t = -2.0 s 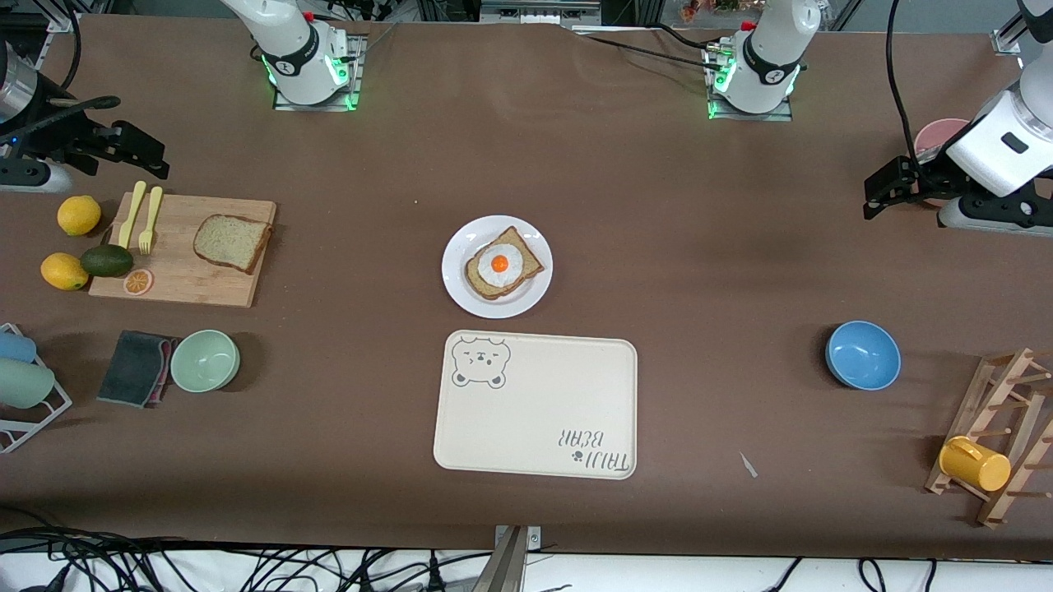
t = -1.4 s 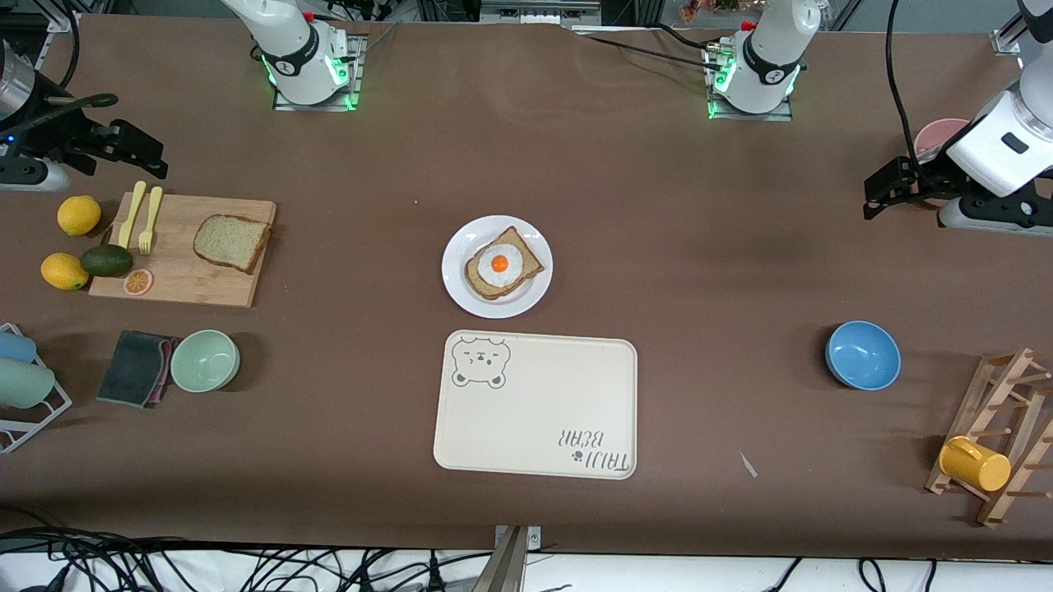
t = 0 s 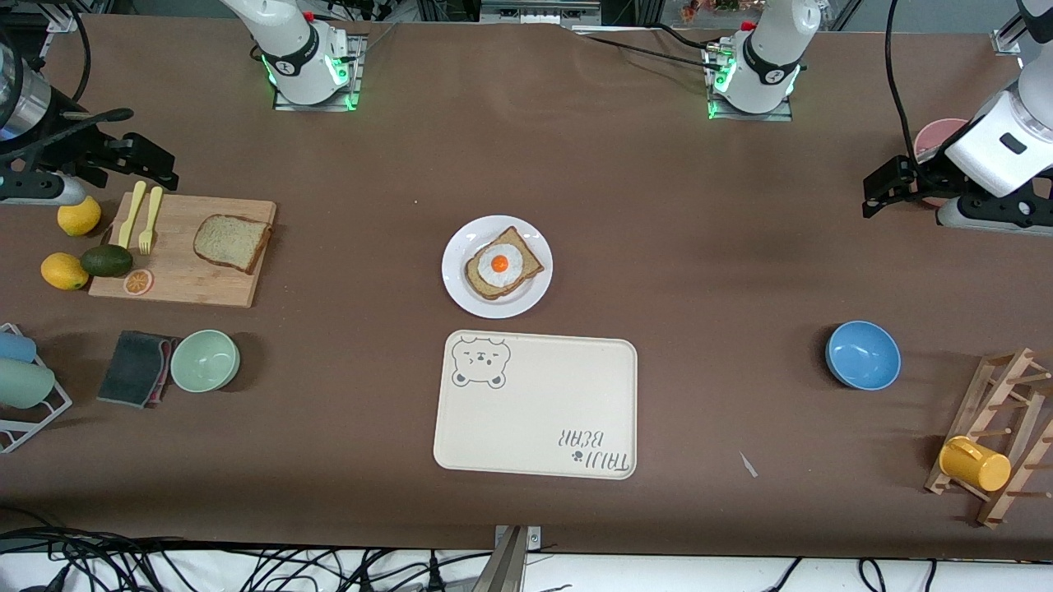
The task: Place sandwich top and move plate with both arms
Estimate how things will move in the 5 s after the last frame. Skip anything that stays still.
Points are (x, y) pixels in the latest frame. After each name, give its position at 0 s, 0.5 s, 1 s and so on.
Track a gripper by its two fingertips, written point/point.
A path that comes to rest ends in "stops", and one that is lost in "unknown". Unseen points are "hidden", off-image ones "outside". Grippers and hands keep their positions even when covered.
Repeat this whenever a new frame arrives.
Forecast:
robot's right gripper: (107, 182)/(172, 184) (110, 182)/(175, 184) (138, 194)/(201, 195) (212, 229)/(265, 231) (218, 224)/(269, 236) (224, 235)/(273, 245) (242, 241)/(274, 251) (234, 242)/(261, 250) (241, 244)/(267, 252) (250, 245)/(259, 248) (249, 245)/(252, 246)

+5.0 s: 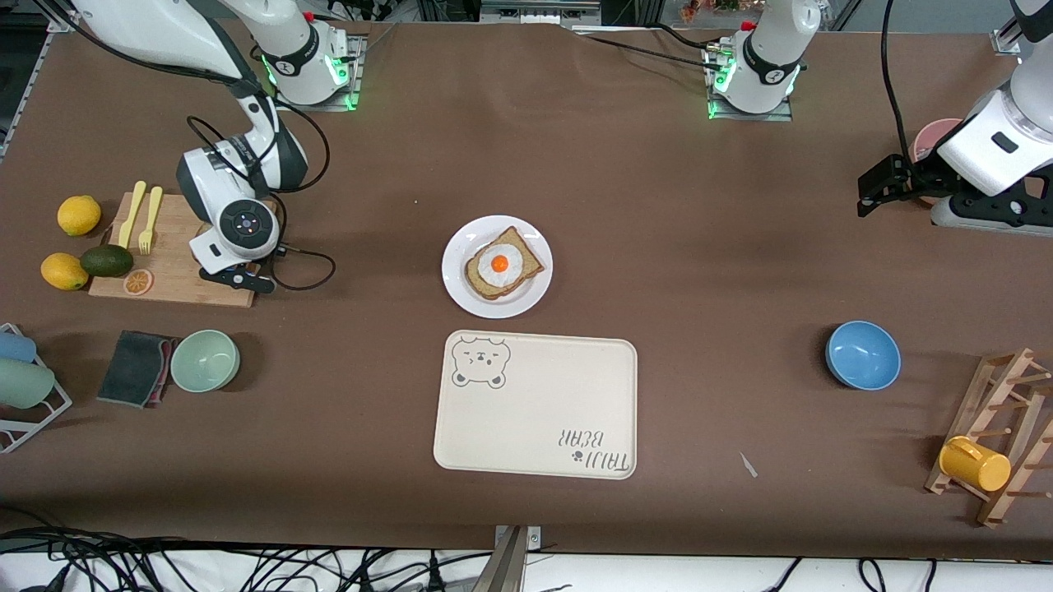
plain bread slice: (232, 242) (267, 248) (397, 240) (479, 248) (498, 255) stops
robot's right gripper: (248, 245)/(251, 246) (287, 237)/(289, 237) (421, 209)/(423, 208) (503, 225)/(505, 224) (517, 223)/(519, 222) (506, 237)/(511, 234) (485, 243)/(522, 226) (405, 240)/(459, 231) (292, 252)/(346, 255) (138, 240)/(196, 247) (77, 228)/(139, 238)

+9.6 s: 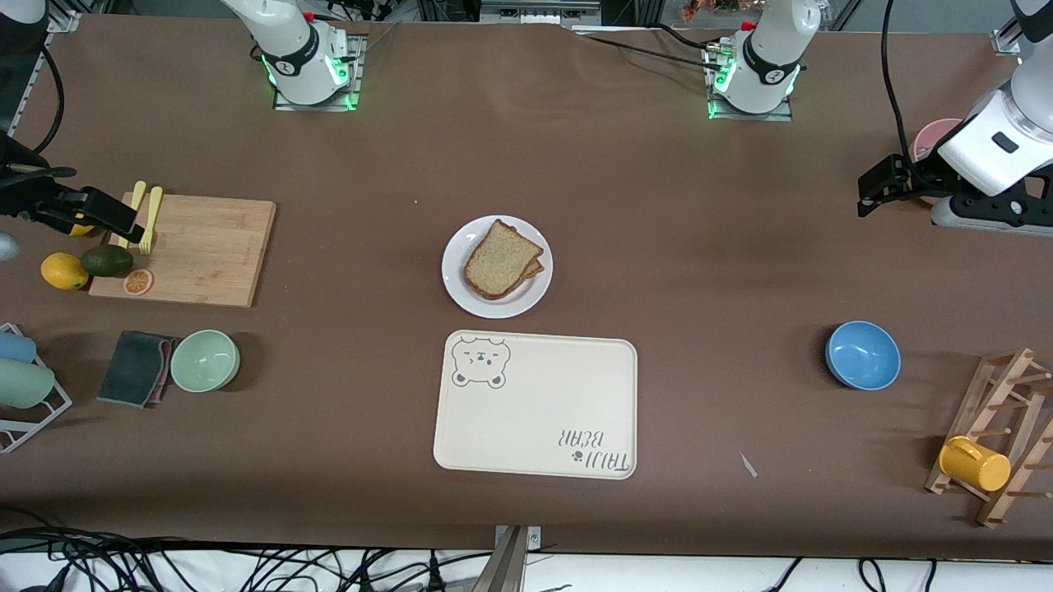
robot's left gripper: (861, 213)/(927, 220) (861, 213)/(927, 220) (861, 213)/(927, 220) (797, 218)/(851, 231) (666, 260)/(703, 272) (609, 277)/(636, 291) (563, 287)/(582, 296) (542, 286)/(557, 295) (538, 285)/(549, 292) (531, 281)/(540, 288) (529, 284)/(529, 284)

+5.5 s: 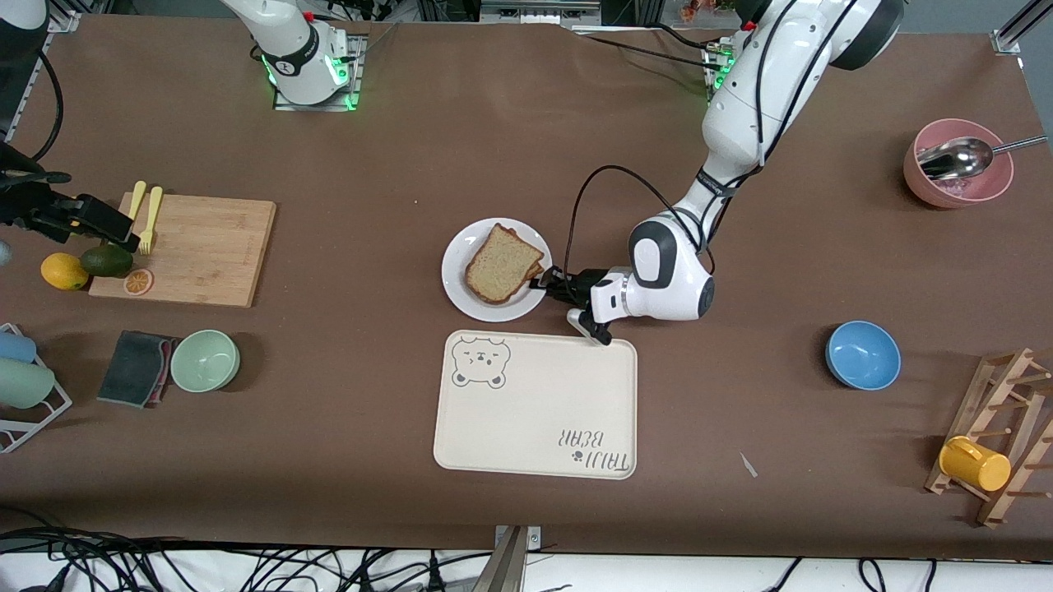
plain bread slice: (503, 265) (512, 274) (530, 311) (557, 364) (565, 379) stops
toast with fried egg: (502, 268) (510, 277) (529, 312) (555, 362) (563, 375) stops
white round plate: (497, 270) (506, 279) (524, 315) (550, 368) (558, 382) stops
robot's left gripper: (530, 286)/(531, 287) (539, 294)/(540, 295) (548, 317)/(549, 318) (579, 373)/(580, 373) (615, 395)/(616, 396) (603, 387)/(604, 387) (594, 380)/(595, 381) (591, 378)/(601, 383) (608, 374)/(629, 389) (628, 367)/(654, 386) (673, 346)/(711, 369)
robot's right gripper: (70, 237)/(133, 246) (70, 237)/(133, 246) (70, 237)/(133, 246) (70, 238)/(133, 247) (63, 239)/(127, 247) (62, 239)/(126, 247) (63, 239)/(127, 247) (73, 236)/(136, 243) (84, 224)/(147, 231) (80, 221)/(143, 228) (89, 226)/(154, 231)

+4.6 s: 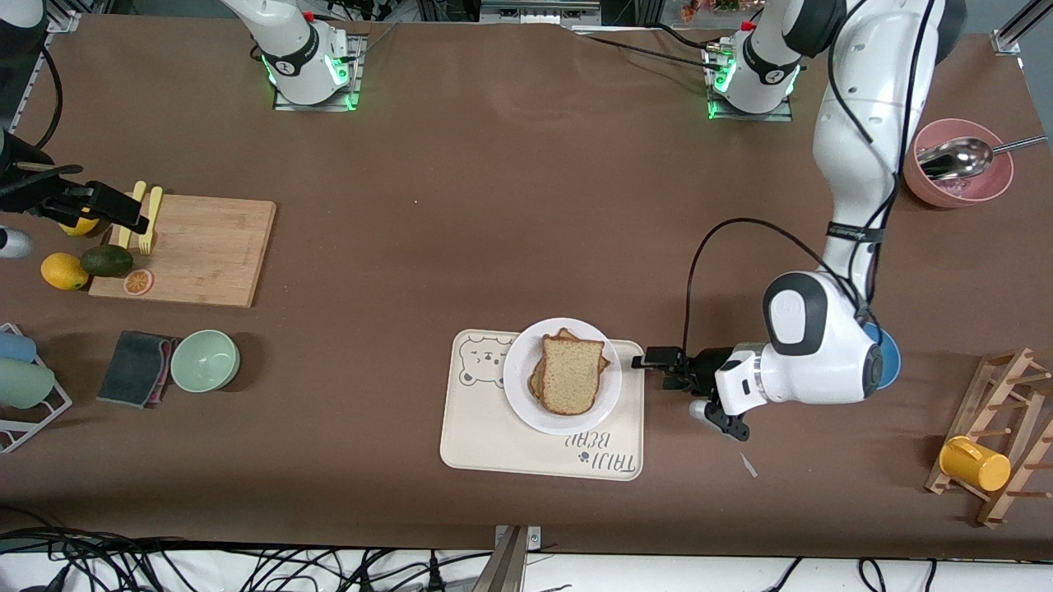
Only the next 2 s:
robot's left gripper: (633, 364)/(660, 383) (681, 343)/(721, 365) (734, 321)/(786, 340) (791, 261)/(854, 279) (867, 222)/(933, 232)

